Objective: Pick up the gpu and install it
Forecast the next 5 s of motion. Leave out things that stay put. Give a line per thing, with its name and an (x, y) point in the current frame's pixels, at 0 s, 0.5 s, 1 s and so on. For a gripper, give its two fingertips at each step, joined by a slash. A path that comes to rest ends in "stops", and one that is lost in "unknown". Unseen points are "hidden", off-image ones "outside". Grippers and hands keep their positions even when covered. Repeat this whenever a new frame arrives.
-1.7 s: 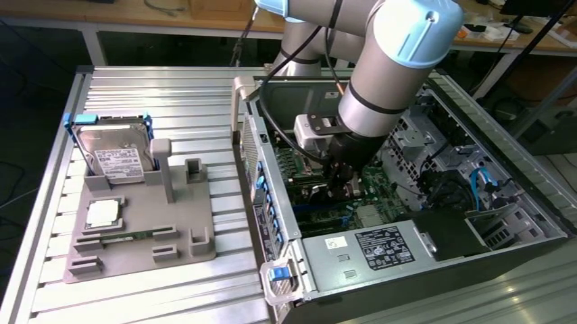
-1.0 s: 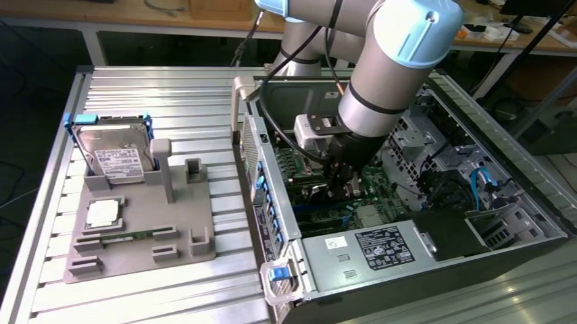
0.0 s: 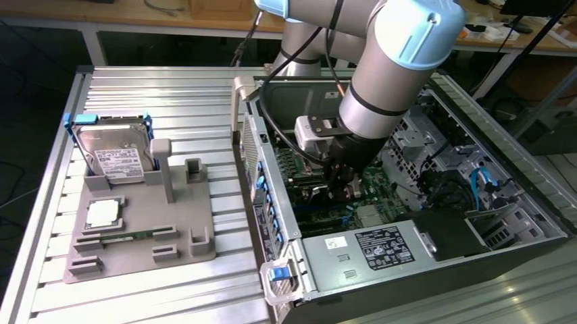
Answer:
gripper: (324, 188)/(327, 197) (324, 189)/(327, 197) (324, 189)/(327, 198) (324, 189)/(326, 198) (323, 189)/(326, 198) (322, 189)/(325, 198) (321, 191)/(324, 199) (320, 193)/(323, 202) (327, 186)/(328, 189) (329, 182)/(329, 183) (329, 182)/(329, 183)

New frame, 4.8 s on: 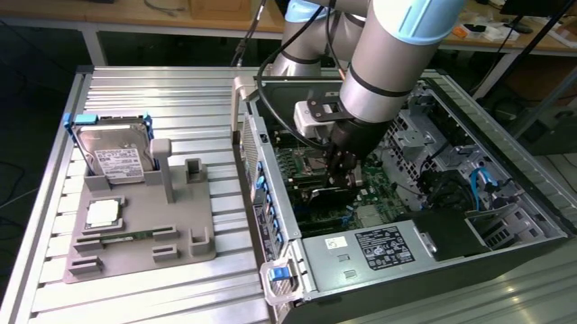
gripper: (329, 182)/(329, 183) (329, 182)/(329, 183) (329, 182)/(329, 183) (327, 183)/(327, 183) (320, 184)/(320, 184) (312, 184)/(312, 185) (304, 186)/(304, 186) (297, 186)/(298, 187) (297, 187)/(297, 188) stops

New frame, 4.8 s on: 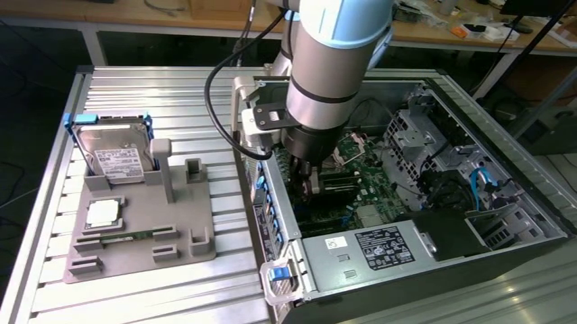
gripper: (295, 190)/(296, 191) (295, 191)/(295, 191) (296, 187)/(297, 188) (298, 184)/(298, 184) (294, 184)/(294, 184) (293, 184)/(293, 184) (294, 179)/(294, 179) (293, 177)/(293, 177) (291, 177)/(292, 177) (291, 183)/(291, 183) (291, 188)/(291, 188)

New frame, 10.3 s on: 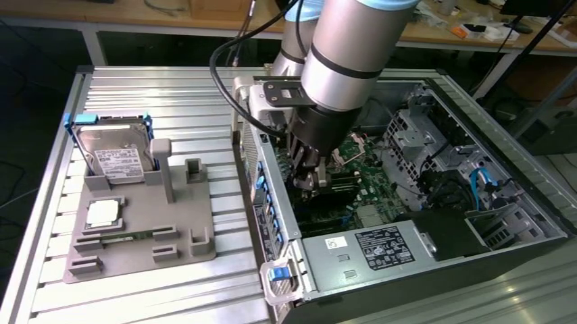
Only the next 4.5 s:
gripper: (294, 187)/(294, 187) (294, 184)/(294, 184) (293, 182)/(293, 182) (290, 181)/(290, 181) (290, 180)/(290, 180) (289, 177)/(289, 178) (285, 177)/(285, 177) (283, 179)/(283, 179) stops

